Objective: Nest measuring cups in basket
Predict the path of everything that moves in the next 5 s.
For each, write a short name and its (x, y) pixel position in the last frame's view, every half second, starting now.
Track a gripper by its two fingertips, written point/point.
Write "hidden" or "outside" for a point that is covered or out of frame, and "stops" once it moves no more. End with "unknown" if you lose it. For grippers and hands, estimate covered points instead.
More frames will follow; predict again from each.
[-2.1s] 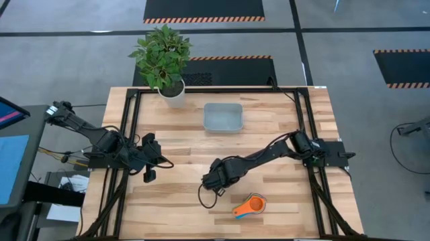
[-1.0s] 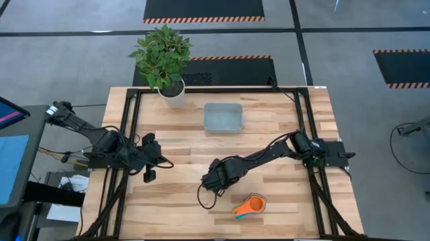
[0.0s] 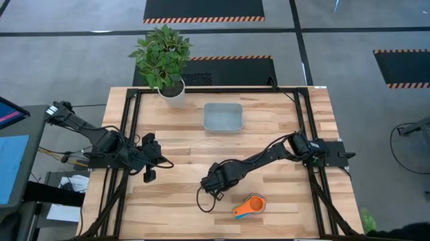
robot's right gripper: (226, 182)/(227, 180) (232, 181)/(232, 181) (252, 205)/(252, 205) (261, 205)/(261, 205) (265, 196)/(265, 196) (263, 198)/(263, 198) (261, 198)/(261, 198) (260, 200)/(261, 196) (255, 195)/(258, 188) (275, 213)/(277, 209) (273, 228)/(276, 224)

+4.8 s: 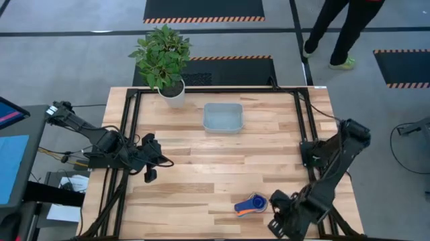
dark blue measuring cup: (251, 204) (251, 204) (242, 195) (233, 187) (228, 182) (229, 182) (230, 183) (233, 176) (234, 163) (235, 158) (235, 157)
stack of colorful measuring cups: (253, 206) (253, 206) (243, 196) (233, 186) (228, 180) (229, 181) (230, 181) hidden (234, 162) (234, 158) (234, 157)
robot's right gripper: (276, 223)/(279, 219) (266, 223)/(269, 221) (251, 200)/(254, 197) (242, 186)/(245, 184) (233, 206)/(235, 204) (220, 207)/(221, 206) (226, 192)/(227, 191) (226, 182)/(227, 181) (227, 167)/(227, 166) (228, 149)/(228, 149) (258, 151)/(259, 150)

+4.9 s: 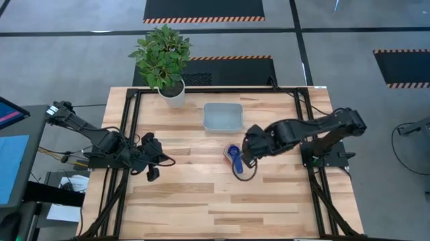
robot's left gripper: (168, 158)/(168, 159) (187, 164)/(187, 164) (209, 157)/(209, 157) (219, 156)/(219, 156) (215, 160)/(215, 160) (213, 160)/(213, 160) (218, 153)/(218, 153) (218, 156)/(218, 156) (218, 155)/(218, 155) (219, 157)/(219, 157) (226, 158)/(226, 158)
robot's right gripper: (254, 150)/(255, 148) (267, 158)/(268, 158) (267, 153)/(268, 152) (259, 153)/(260, 152) (253, 153)/(253, 152) (252, 149)/(252, 148) (246, 145)/(247, 144) (246, 146)/(247, 146) (243, 154)/(243, 154) stops

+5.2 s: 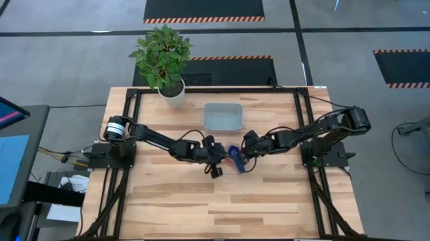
dark blue measuring cup: (236, 157) (234, 157) (233, 155) (232, 155) (231, 150) (233, 150) (234, 150) (236, 148) (235, 147) (232, 146) (228, 145)
stack of colorful measuring cups: (234, 156) (233, 154) (232, 153) (231, 152) (230, 149) (231, 149) (231, 148) (233, 147) (232, 146) (230, 145) (228, 144)
robot's left gripper: (224, 157)/(224, 157) (223, 154)/(223, 154) (223, 154)/(223, 154) (222, 154)/(222, 154) (217, 148)/(217, 148) (222, 146)/(222, 146) (222, 148)/(222, 148) (227, 146)/(227, 146) (220, 146)/(220, 146) (213, 148)/(213, 148) (178, 146)/(178, 146)
robot's right gripper: (241, 153)/(241, 153) (241, 153)/(241, 152) (239, 150)/(239, 150) (239, 150)/(239, 150) (241, 144)/(241, 144) (239, 142)/(240, 142) (238, 142)/(238, 142) (237, 140)/(237, 140) (236, 142)/(236, 142) (241, 145)/(242, 145) (241, 144)/(242, 143)

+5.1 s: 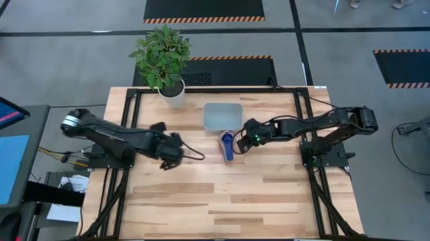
robot's left gripper: (172, 145)/(172, 145) (155, 136)/(155, 136) (152, 135)/(152, 135) (147, 132)/(147, 132) stops
robot's right gripper: (240, 142)/(241, 142) (230, 136)/(232, 136) (235, 136)/(243, 137) (231, 143)/(240, 142) (228, 139)/(237, 139) (224, 140)/(233, 140) (226, 140)/(232, 139) (227, 140)/(231, 140) (225, 140)/(229, 140) stops

